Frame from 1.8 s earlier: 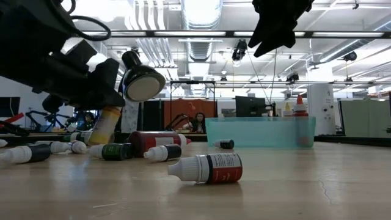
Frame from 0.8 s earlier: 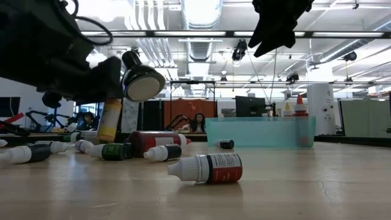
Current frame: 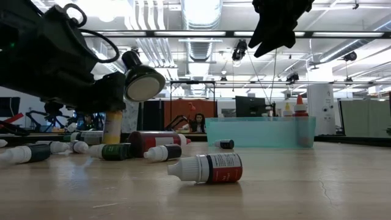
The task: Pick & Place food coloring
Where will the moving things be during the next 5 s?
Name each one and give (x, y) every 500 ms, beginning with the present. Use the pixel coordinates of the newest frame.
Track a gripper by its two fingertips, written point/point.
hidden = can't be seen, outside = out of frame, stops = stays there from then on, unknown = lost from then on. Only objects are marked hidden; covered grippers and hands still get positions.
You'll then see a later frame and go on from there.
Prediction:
robot's left gripper: (117, 110)/(124, 109) (111, 114)/(118, 112) (101, 133)/(113, 132) (90, 138)/(102, 137) (81, 75)/(91, 69) (91, 77)/(102, 69) (91, 94)/(104, 91) (103, 98)/(114, 96) (105, 104)/(115, 104) (105, 105)/(115, 106) (107, 110)/(114, 111)

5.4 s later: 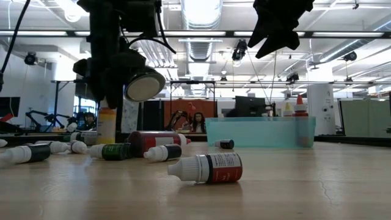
yellow squeeze bottle with orange top: (107, 120) (104, 120) (112, 115) (171, 69) (207, 81) (215, 109) (212, 116) (210, 123) stops
robot's left gripper: (106, 110)/(113, 111) (102, 109)/(108, 109) (112, 100)/(116, 100) (169, 56)/(173, 53) (207, 69)/(211, 67) (207, 103)/(212, 102) (204, 109)/(208, 108) (203, 109)/(208, 108) (203, 112)/(210, 111) (197, 85)/(203, 84) (175, 80)/(180, 79)
robot's right gripper: (249, 48)/(256, 58) (249, 48)/(256, 58) (248, 48)/(256, 57) (266, 43)/(274, 54) (293, 34)/(301, 44) (295, 34)/(303, 42) (293, 39)/(302, 45) (293, 40)/(302, 46) (293, 41)/(302, 46) (292, 43)/(300, 47) (259, 52)/(267, 60)

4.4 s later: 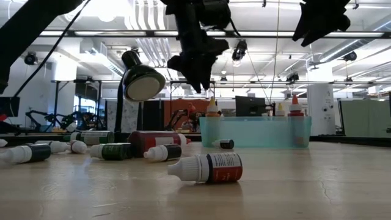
robot's left gripper: (199, 91)/(205, 89) (184, 77)/(189, 77) (141, 77)/(146, 74) (115, 85)/(120, 81) (114, 88)/(119, 85) stops
robot's right gripper: (293, 42)/(301, 46) (266, 50)/(273, 58) (231, 35)/(242, 49) (240, 64)/(252, 81) (251, 126)/(270, 134) (246, 148)/(268, 153) (231, 139)/(250, 142) (224, 135)/(239, 137) (223, 135)/(238, 136) (213, 125)/(228, 128) (211, 122)/(228, 129)

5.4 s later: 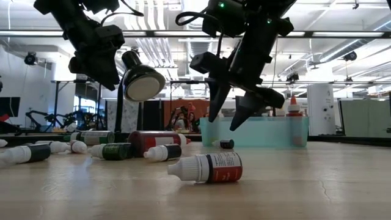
small dark dropper bottle: (224, 144) (224, 144) (224, 144) (224, 144) (223, 144) (222, 144) (221, 131) (219, 108) (216, 86) (230, 71) (240, 64)
robot's right gripper: (210, 122)/(230, 130) (210, 121)/(230, 130) (217, 120)/(238, 127) (219, 137)/(236, 139) (224, 140)/(241, 138) (218, 149)/(233, 146) (217, 150)/(228, 147) (219, 148)/(224, 147) (213, 86)/(218, 89) (234, 60)/(238, 63) (242, 59)/(246, 63)

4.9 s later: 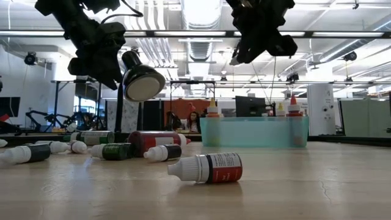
small dark dropper bottle: (240, 60) (240, 79) (244, 105) (251, 125) (251, 139) (250, 142) stops
robot's left gripper: (117, 87)/(122, 83) (118, 87)/(123, 82) (118, 87)/(123, 82) (118, 87)/(123, 82) (118, 87)/(123, 82) (118, 87)/(123, 82) (118, 87)/(123, 82) (79, 115)/(80, 114) (72, 116)/(79, 116) (81, 115)/(85, 116) (83, 126)/(89, 126)
robot's right gripper: (241, 58)/(245, 62) (238, 77)/(242, 80) (241, 111)/(246, 112) (246, 124)/(251, 125) (249, 144)/(254, 144) (242, 133)/(252, 136) (232, 90)/(243, 94) (219, 55)/(228, 62) (219, 54)/(228, 62) (220, 56)/(229, 62) (221, 58)/(230, 63)

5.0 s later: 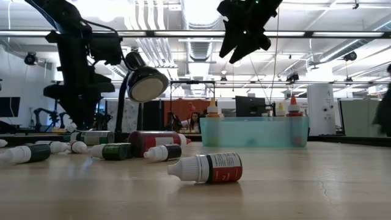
green squeeze bottle: (91, 138) (91, 138) (90, 139) (92, 139) (89, 139) (89, 139) (90, 139) (83, 131) (36, 103) (0, 100) hidden
robot's left gripper: (83, 126)/(89, 126) (86, 121)/(93, 123) (70, 139)/(79, 139) (85, 130)/(91, 129) (77, 133)/(82, 132) (74, 136)/(79, 135) (74, 146)/(79, 146) (74, 140)/(78, 140) (7, 91)/(9, 89) outside outside
robot's right gripper: (221, 58)/(230, 63) (222, 60)/(231, 65) (222, 60)/(231, 66) (222, 60)/(231, 66) (222, 60)/(231, 66) (222, 60)/(231, 66) (222, 60)/(231, 66) (222, 61)/(231, 66) (222, 61)/(231, 66) (222, 61)/(232, 66) (247, 75)/(262, 80)

